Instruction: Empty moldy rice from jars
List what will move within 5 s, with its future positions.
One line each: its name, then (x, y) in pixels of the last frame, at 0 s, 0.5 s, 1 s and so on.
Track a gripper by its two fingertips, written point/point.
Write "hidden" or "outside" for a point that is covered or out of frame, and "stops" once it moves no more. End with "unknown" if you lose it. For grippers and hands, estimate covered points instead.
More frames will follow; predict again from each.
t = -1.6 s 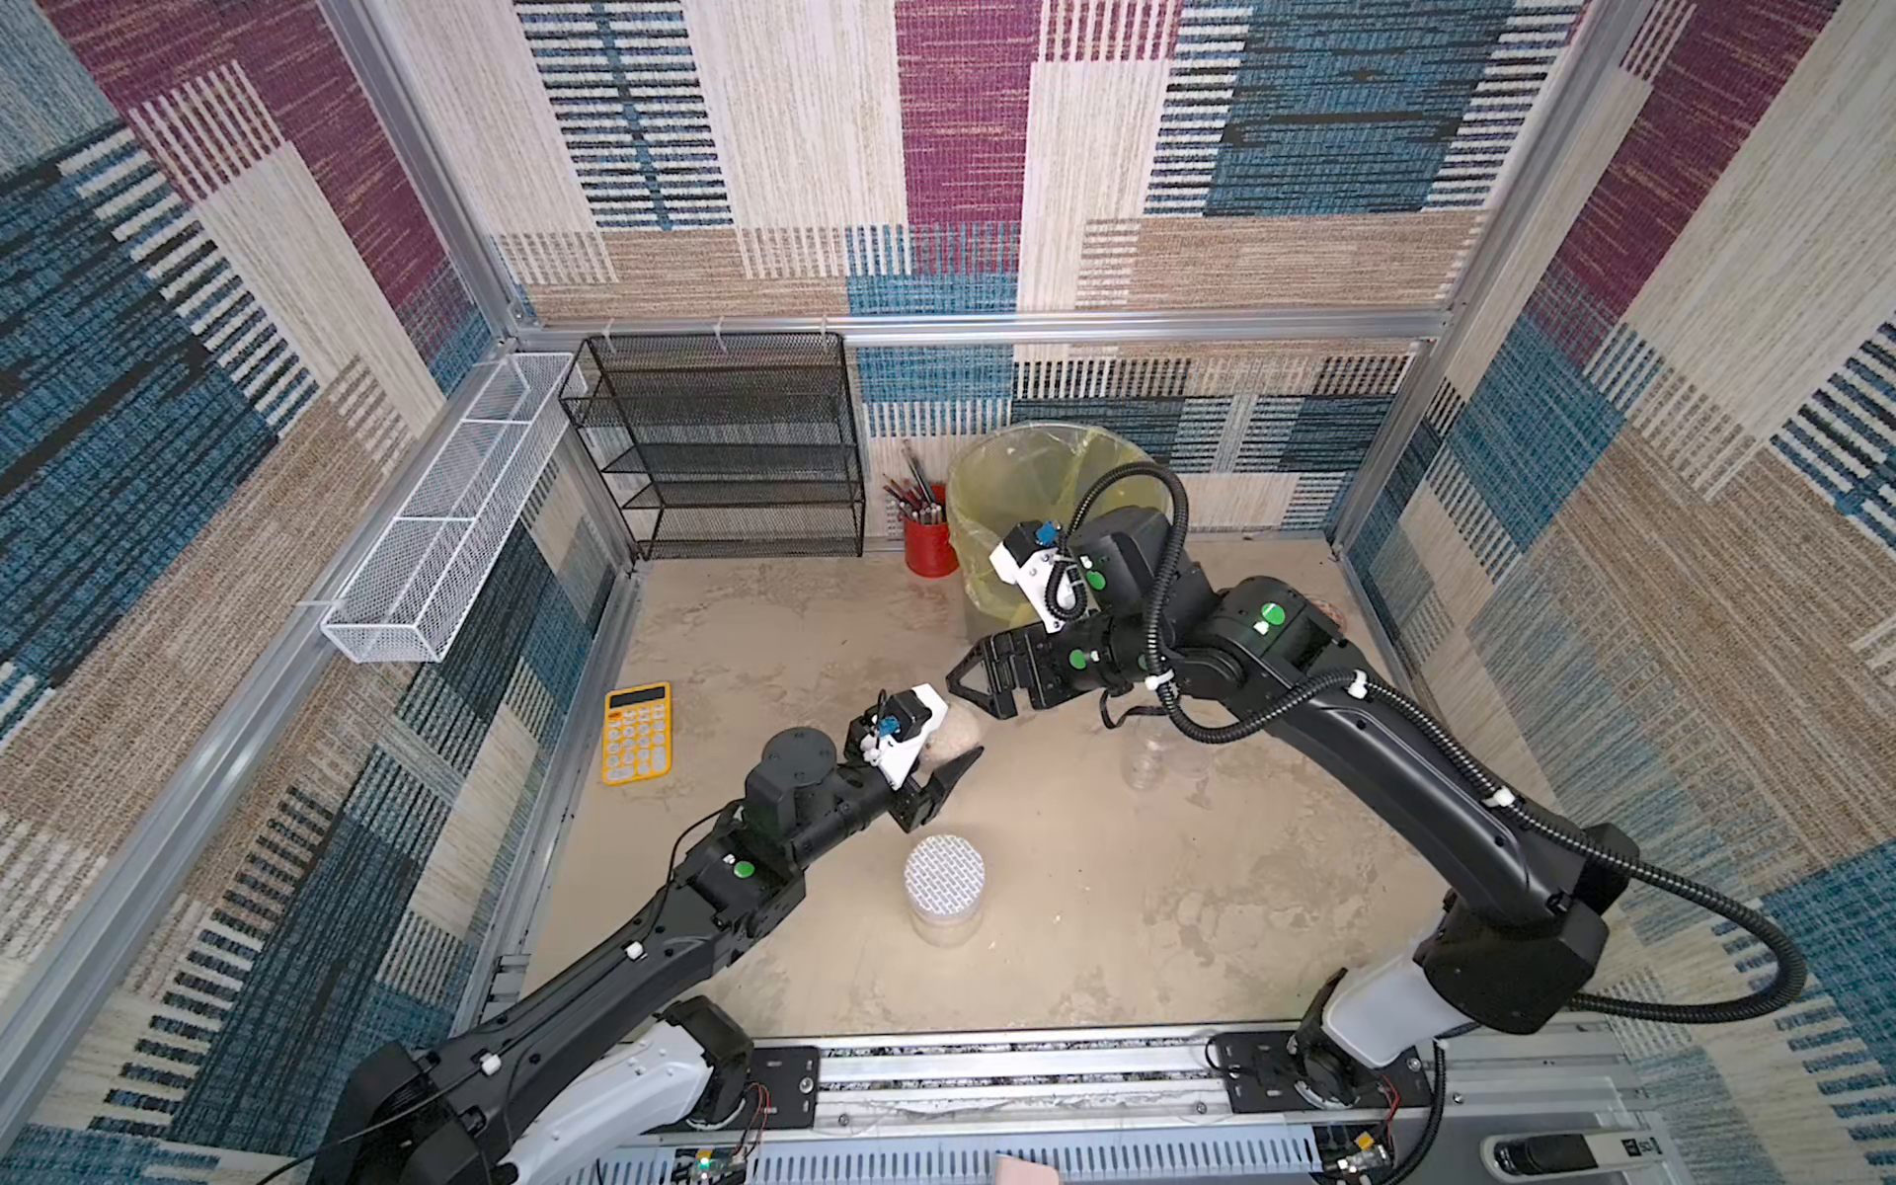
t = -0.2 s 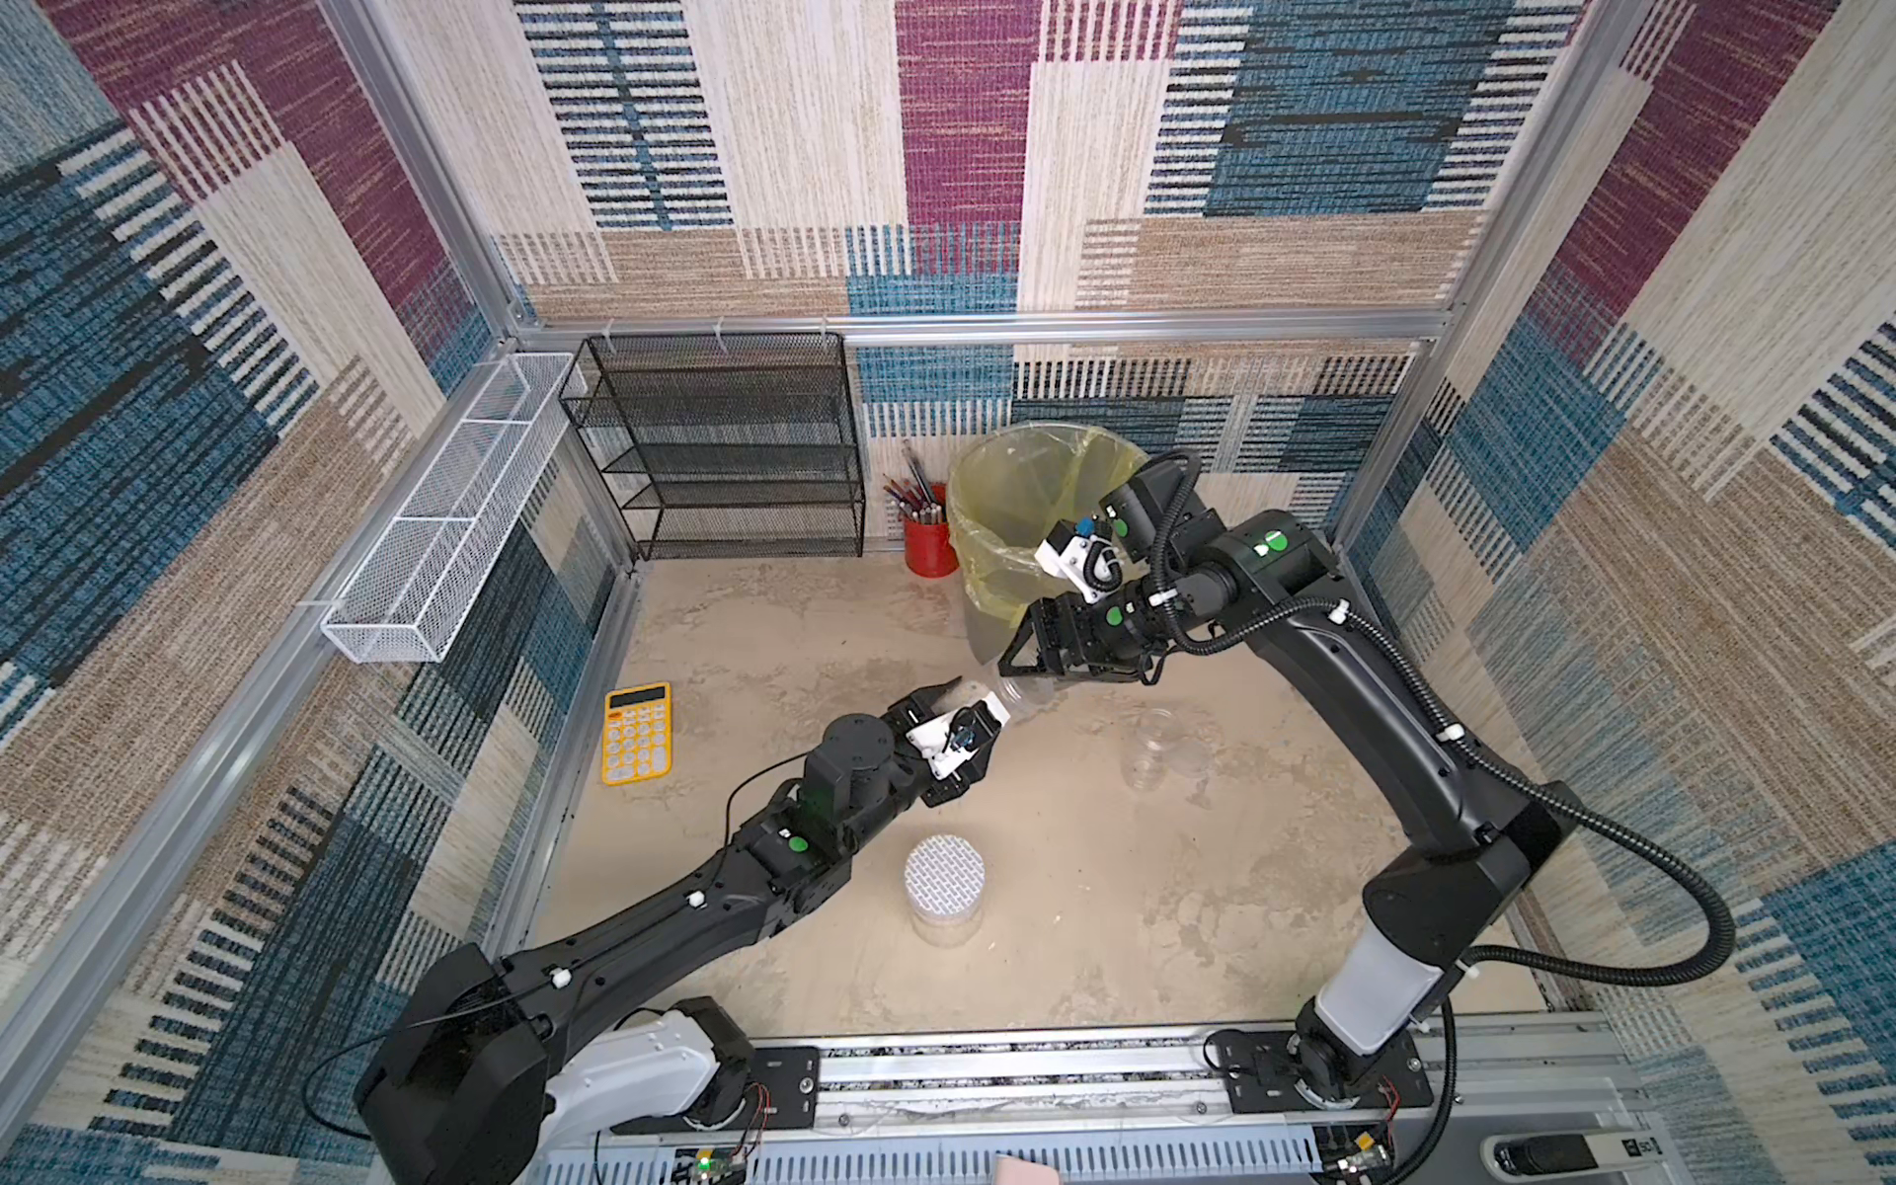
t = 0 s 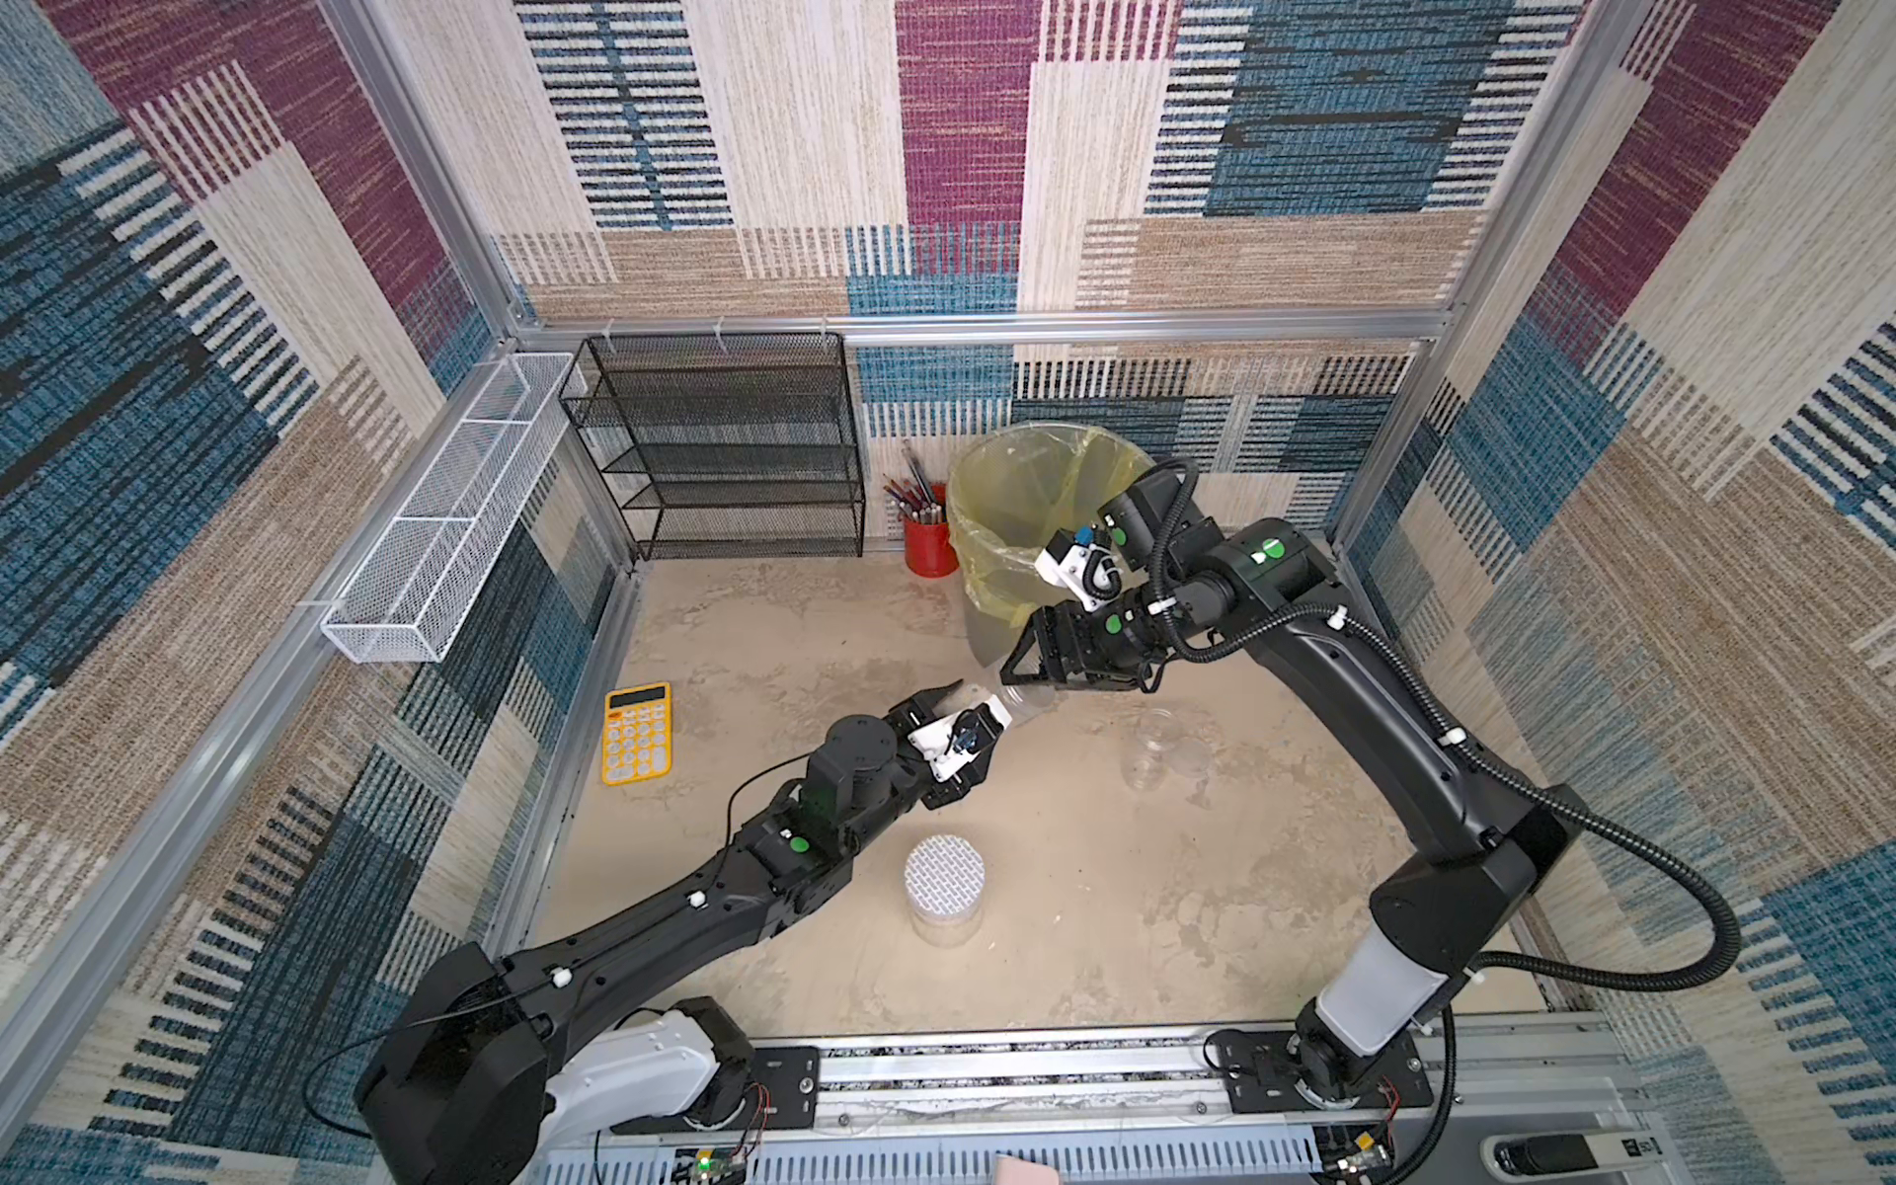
robot's left gripper: (959, 683)/(993, 728) (960, 681)/(993, 727) (975, 701)/(1006, 751) (959, 719)/(991, 769) (963, 716)/(995, 766) stops
robot's right gripper: (1005, 677)/(1055, 682) (1011, 683)/(1047, 686) (1023, 703)/(1052, 683) (1013, 726)/(1023, 684) (1024, 726)/(1034, 664) (1039, 722)/(1058, 654) (1018, 660)/(1058, 657) (1001, 655)/(1051, 668) (995, 668)/(1043, 679) (993, 674)/(1035, 681) (998, 693)/(1031, 680)

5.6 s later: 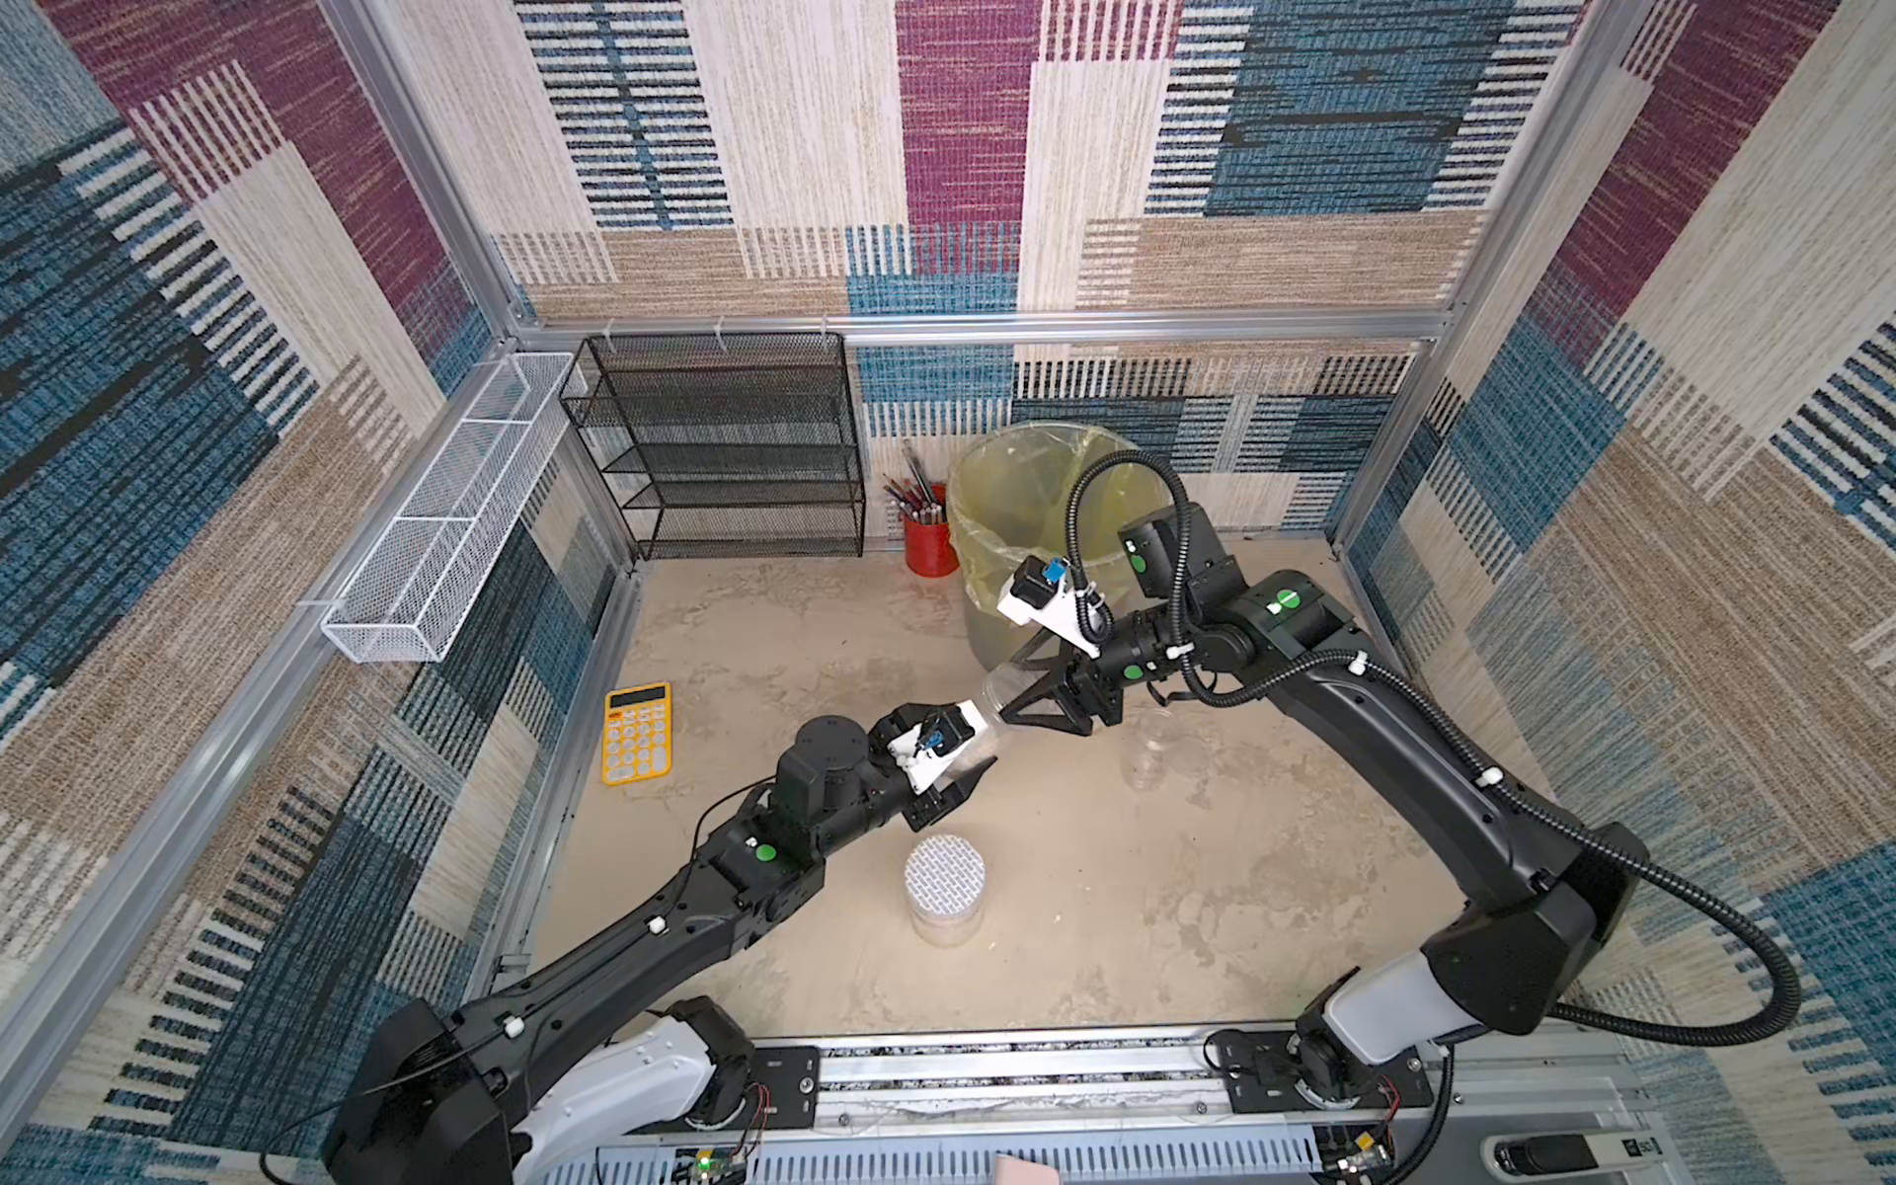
robot's right gripper: (1005, 712)/(1015, 666) (1013, 723)/(1013, 668) (1015, 727)/(1010, 670) (1022, 735)/(1013, 676) (1016, 736)/(1007, 676) (1017, 747)/(1011, 683) (1036, 738)/(1040, 667) (1077, 707)/(1105, 642) (1059, 607)/(1102, 607) (1000, 631)/(1053, 638) (993, 651)/(1051, 654)

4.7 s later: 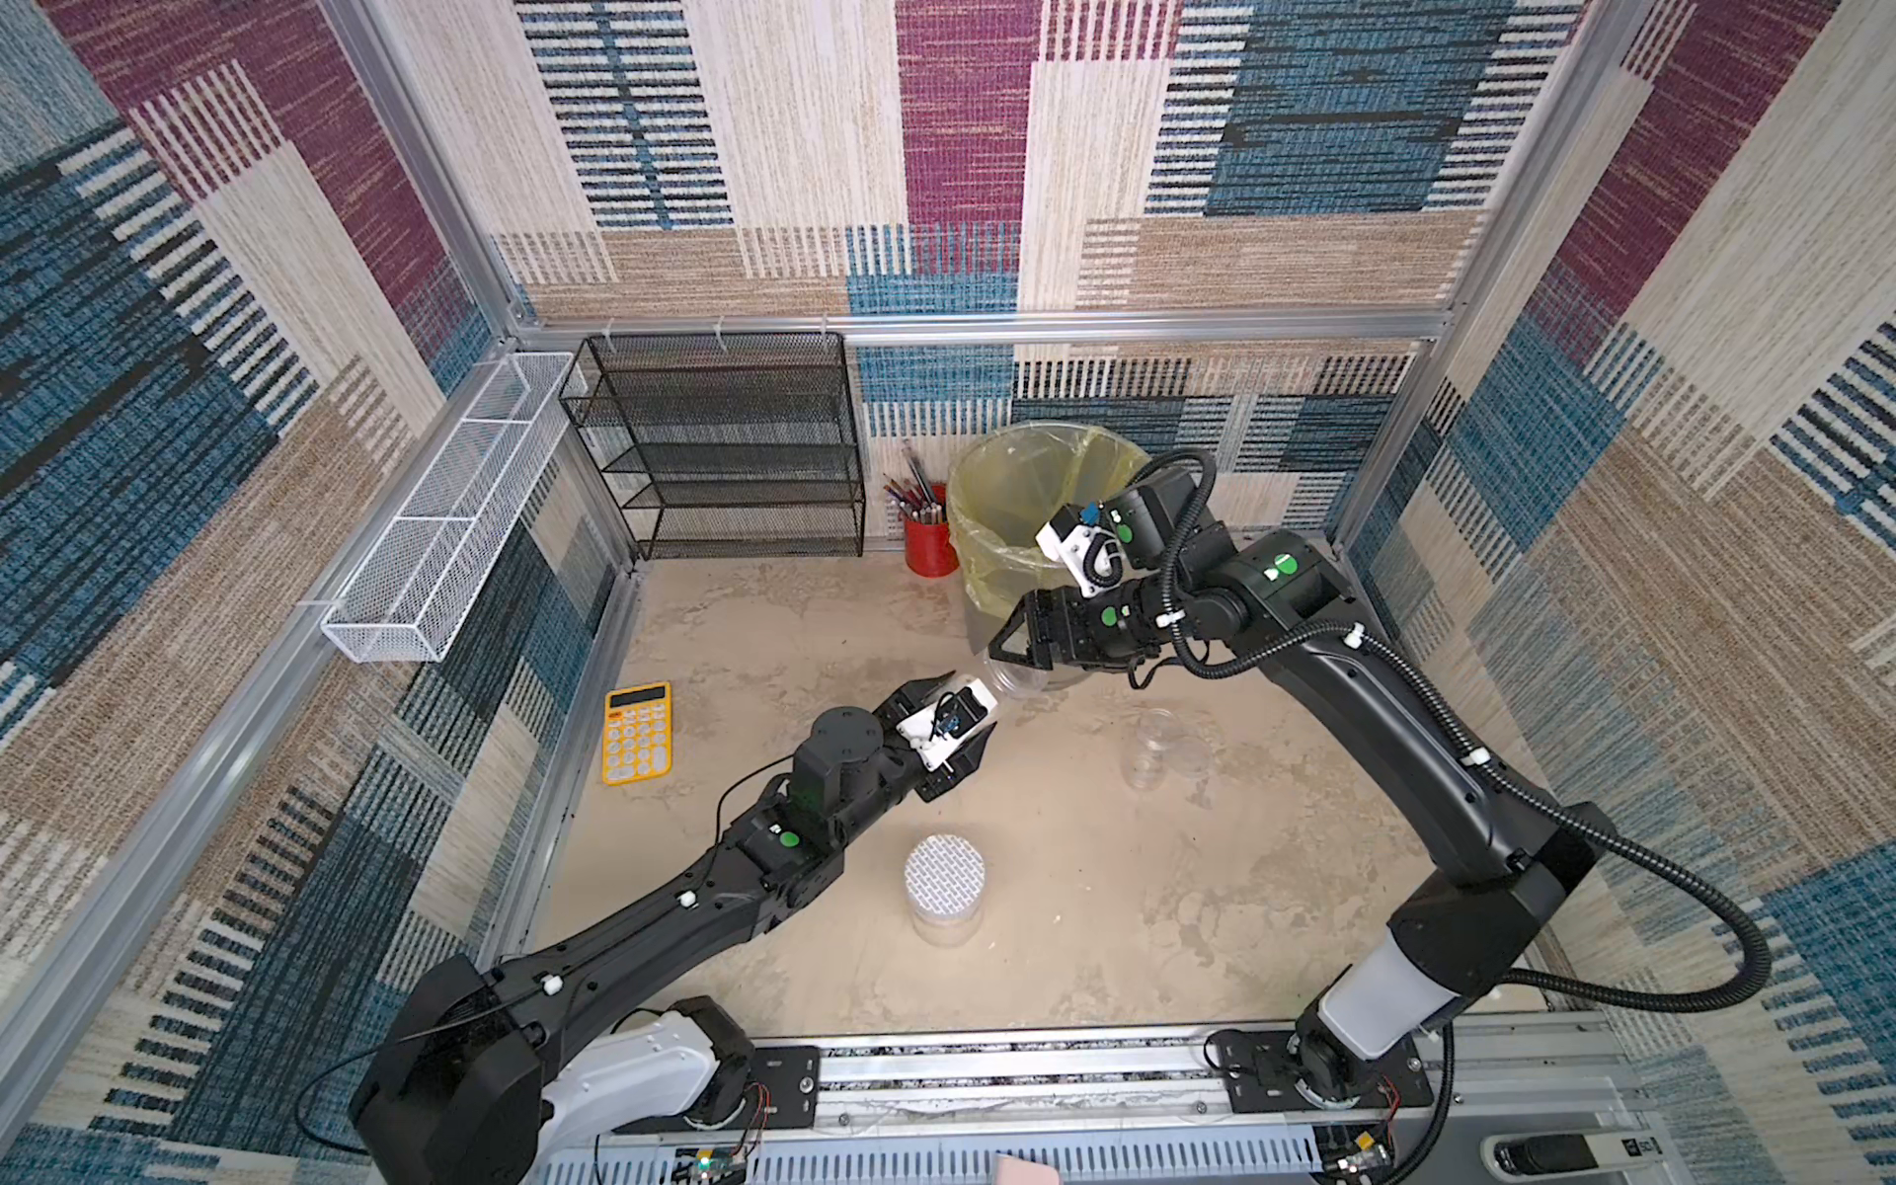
clear plastic jar: (984, 696) (985, 700) (986, 704) (986, 709) (984, 717) (989, 719) (976, 721) (956, 722) (938, 716) (923, 709) (920, 712)
clear round jar lid: (1013, 667) (1015, 668) (1016, 673) (1016, 679) (1018, 688) (1026, 690) (1045, 688) (1058, 690) (1042, 719) (1013, 761) (1013, 771)
robot's left gripper: (955, 677)/(991, 722) (955, 677)/(990, 722) (955, 678)/(990, 723) (957, 684)/(992, 730) (961, 698)/(994, 747) (966, 707)/(998, 758) (959, 718)/(991, 767) (935, 713)/(970, 759) (907, 704)/(947, 745) (896, 705)/(939, 743) (890, 708)/(933, 746)
robot's right gripper: (993, 650)/(1049, 654) (992, 653)/(1048, 656) (992, 663)/(1042, 662) (1000, 673)/(1040, 666) (1006, 694)/(1028, 657) (1029, 712)/(1032, 661) (1042, 703)/(1041, 648) (1053, 711)/(1060, 662) (1042, 755)/(1061, 718) (995, 765)/(1026, 740) (993, 774)/(1029, 754)

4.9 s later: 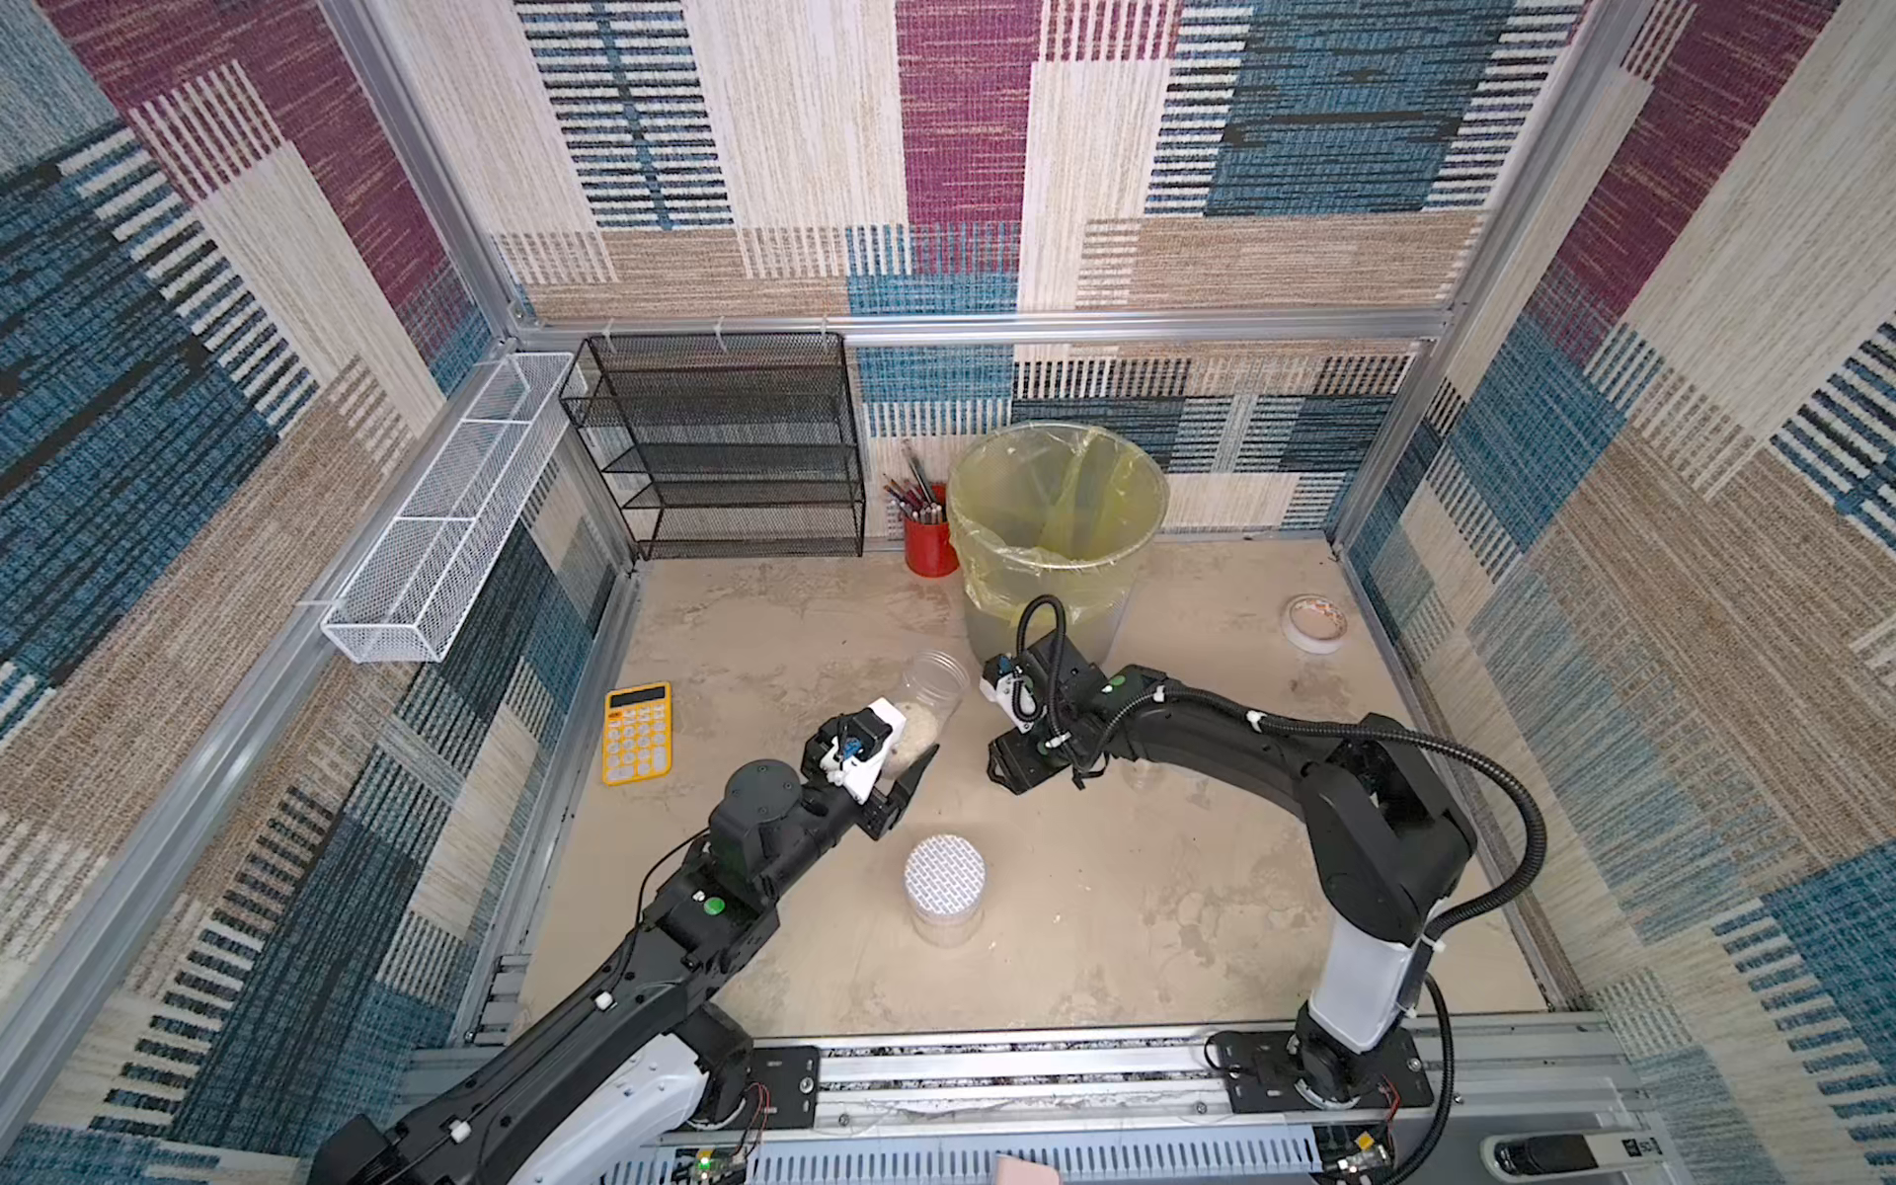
clear plastic jar: (918, 711) (924, 717) (924, 717) (924, 699) (965, 615) (1002, 537) (1018, 479) (1033, 434) (1052, 464) (1065, 471) (1068, 472)
robot's left gripper: (889, 707)/(933, 745) (896, 711)/(939, 750) (896, 711)/(939, 749) (896, 699)/(939, 737) (911, 636)/(956, 676) (964, 526)/(1003, 573) (986, 463)/(1015, 514) (981, 414)/(996, 466) (993, 426)/(982, 471) (1030, 422)/(1006, 460) (1038, 424)/(1009, 459)
robot's right gripper: (994, 773)/(1029, 752) (990, 778)/(1026, 759) (988, 778)/(1030, 756) (978, 768)/(1038, 737) (997, 736)/(1065, 710) (1085, 628)/(1159, 611) (1168, 518)/(1236, 534) (1184, 567)/(1254, 579) (1195, 631)/(1264, 644) (1195, 655)/(1261, 668) (1197, 661)/(1261, 673)

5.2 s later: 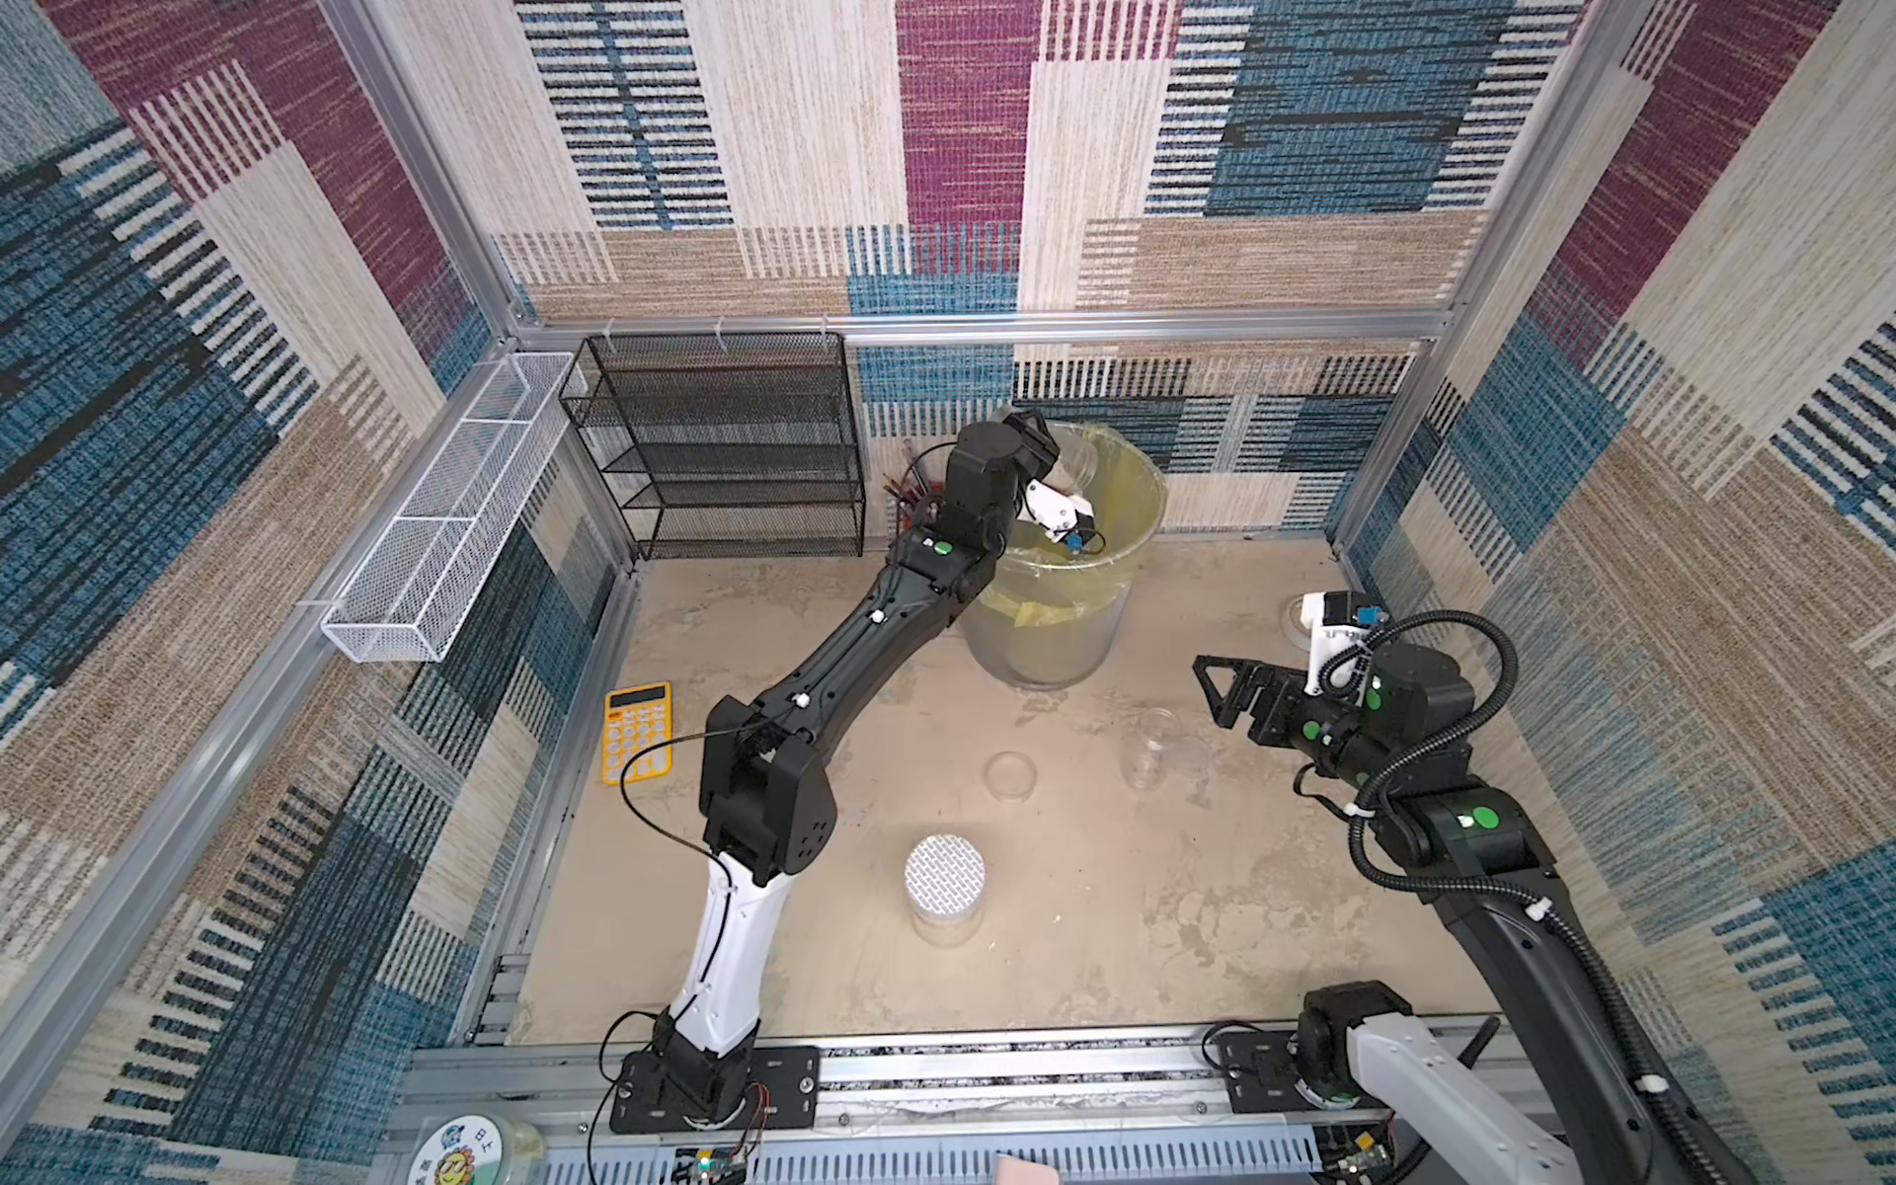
clear plastic jar: (1066, 468) (1072, 475) (1078, 483) (1059, 477) (1071, 488) (1064, 472) (1041, 427) (1022, 468) (1003, 532) (988, 562) (974, 578)
robot's left gripper: (1035, 413)/(1005, 448) (1038, 424)/(1007, 458) (1040, 419)/(1009, 456) (1020, 427)/(991, 467) (1034, 438)/(1005, 478) (1024, 425)/(998, 468) (992, 396)/(1000, 452) (981, 457)/(1006, 510) (956, 531)/(990, 580) (946, 565)/(983, 612) (946, 583)/(983, 629)
robot's right gripper: (1197, 662)/(1262, 674) (1194, 668)/(1257, 679) (1189, 668)/(1250, 681) (1192, 665)/(1251, 678) (1191, 666)/(1250, 678) (1194, 665)/(1254, 677) (1187, 645)/(1245, 643) (1177, 609)/(1225, 584) (1109, 533)/(1143, 498) (1041, 559)/(1073, 521) (989, 588)/(1013, 554)

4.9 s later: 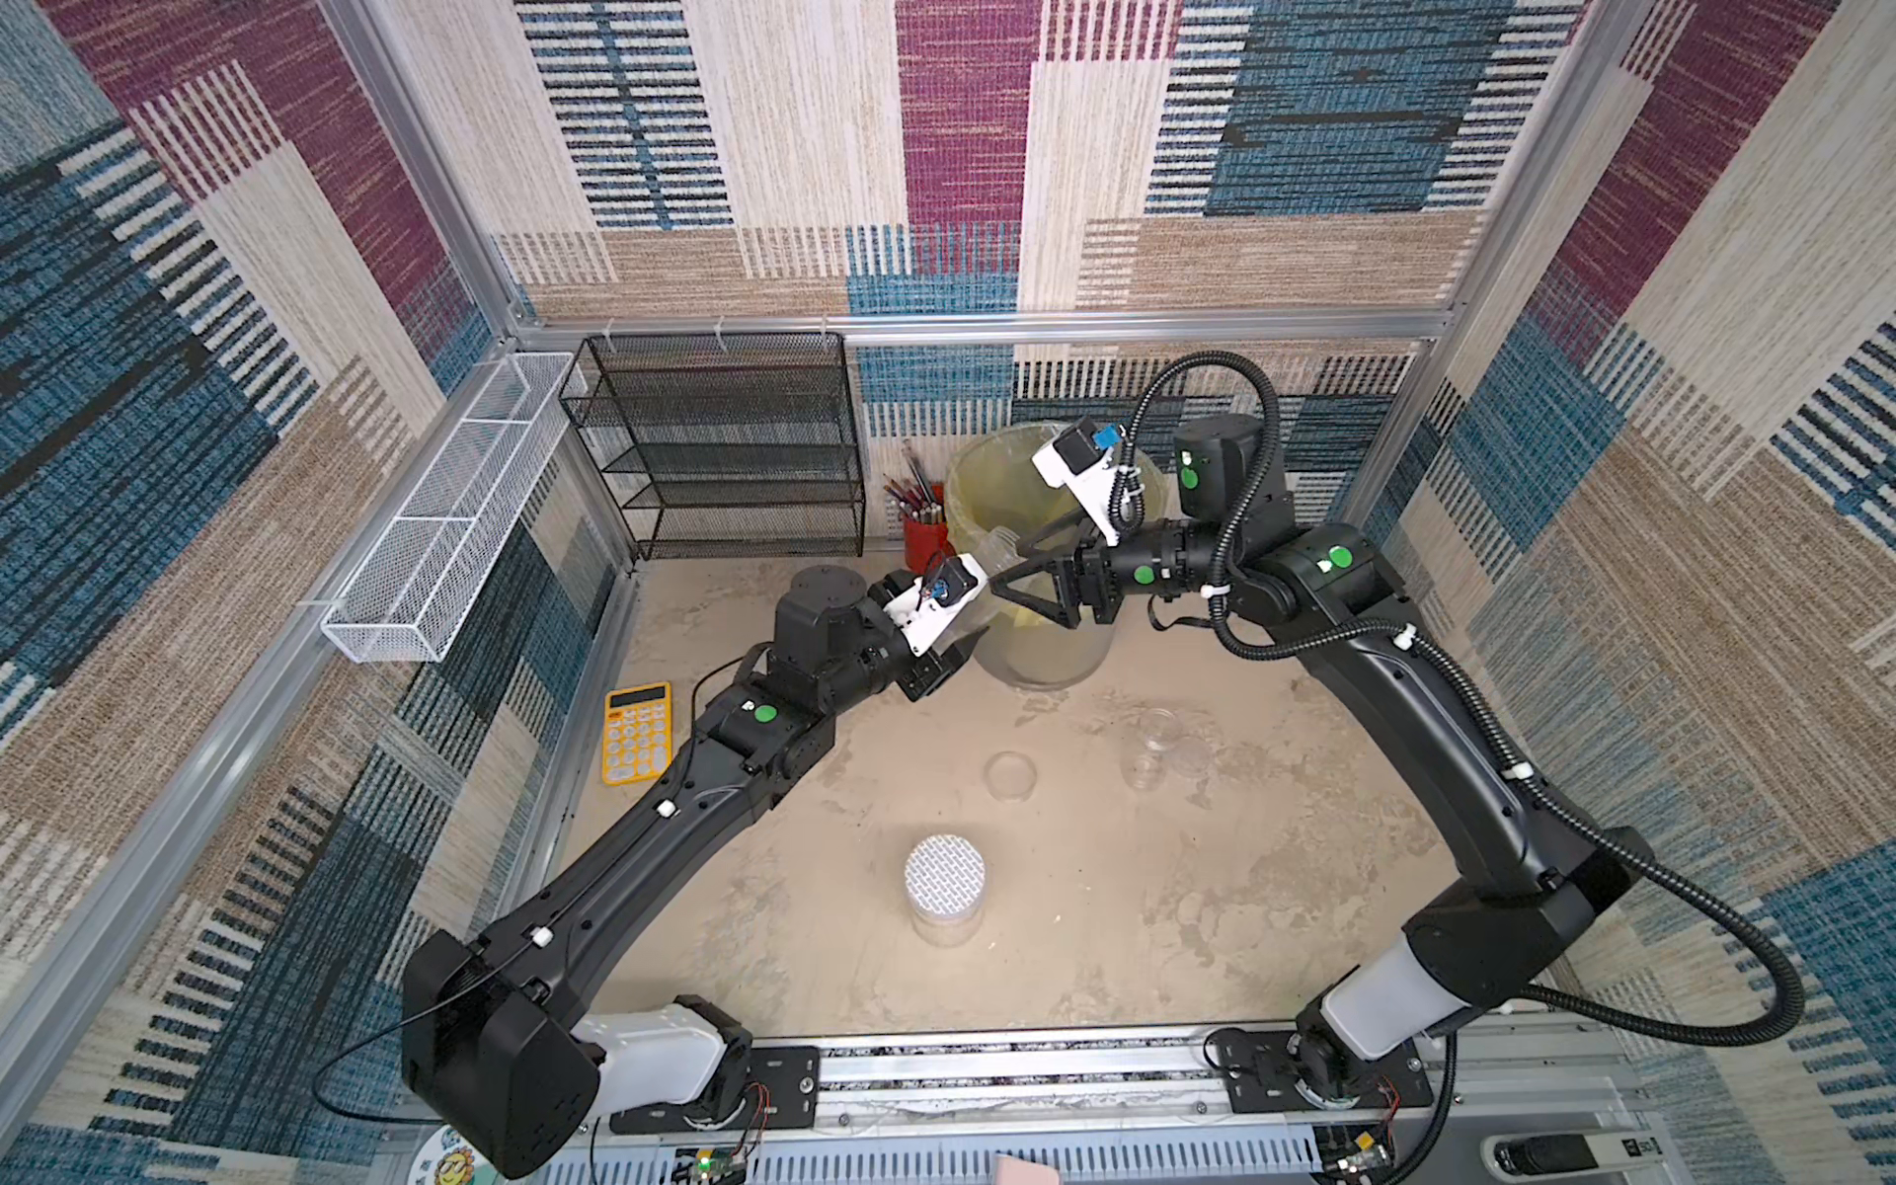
clear plastic jar: (975, 575) (972, 595) (969, 608) (963, 618) (948, 613) (947, 635) (962, 686) (967, 720) (966, 736) stops
robot's left gripper: (946, 582)/(983, 628) (943, 595)/(980, 640) (945, 609)/(979, 656) (932, 610)/(971, 660) (897, 605)/(962, 674) (834, 632)/(917, 681) (791, 674)/(880, 694) (782, 704)/(871, 713) (801, 725)/(886, 730) (796, 733)/(881, 737) (797, 741)/(881, 742)
robot's right gripper: (994, 582)/(1019, 548) (985, 600)/(999, 578) (974, 615)/(975, 614) (968, 615)/(970, 612) (968, 609)/(970, 607) (952, 640)/(955, 638) (945, 687)/(948, 685) (951, 727)/(954, 725) (955, 733)/(957, 731) (951, 736)/(956, 732) (936, 737)/(961, 719)

